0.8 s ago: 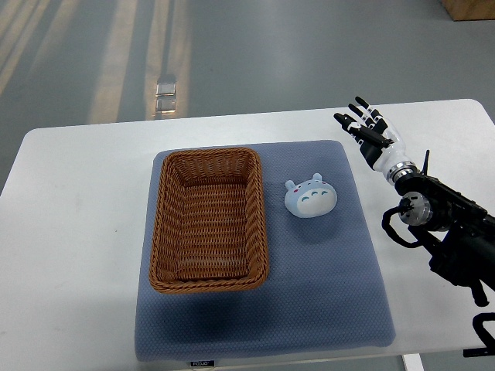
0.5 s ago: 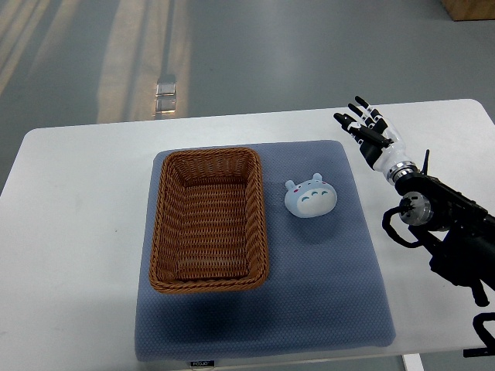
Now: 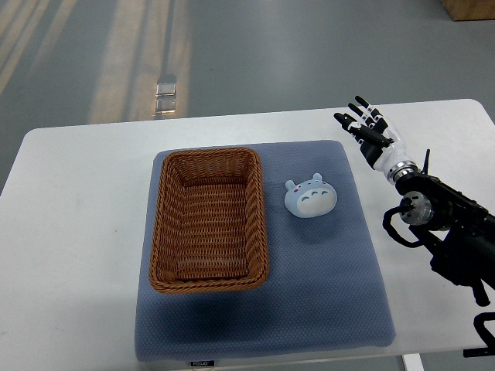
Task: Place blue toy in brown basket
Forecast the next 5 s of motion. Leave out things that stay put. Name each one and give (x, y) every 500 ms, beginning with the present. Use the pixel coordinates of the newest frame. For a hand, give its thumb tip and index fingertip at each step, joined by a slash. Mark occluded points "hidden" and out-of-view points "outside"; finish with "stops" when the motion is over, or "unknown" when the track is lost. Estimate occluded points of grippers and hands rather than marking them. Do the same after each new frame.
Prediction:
blue plush toy: (311, 198) (311, 198) (311, 198) (310, 198) (310, 197) (309, 195) (309, 194) (313, 194) (312, 170) (253, 153) (212, 173)
five-fingered robot hand: (346, 128)/(335, 115) (340, 128)/(342, 117) (334, 134)/(346, 118) (329, 172)/(325, 130) (337, 188)/(322, 137) (331, 200)/(310, 148) (310, 214)/(285, 163) (305, 213)/(284, 179) (301, 182)/(288, 164) (241, 164)/(228, 146) (214, 185)/(191, 148)

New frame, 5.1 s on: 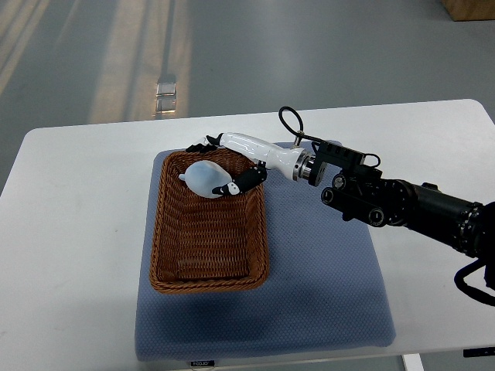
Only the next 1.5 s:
blue plush toy: (207, 179) (206, 194) (205, 209) (205, 218)
five-fingered robot hand: (213, 191)/(187, 150) (253, 164)/(235, 134) (292, 137)/(283, 119) (316, 121)/(312, 109)

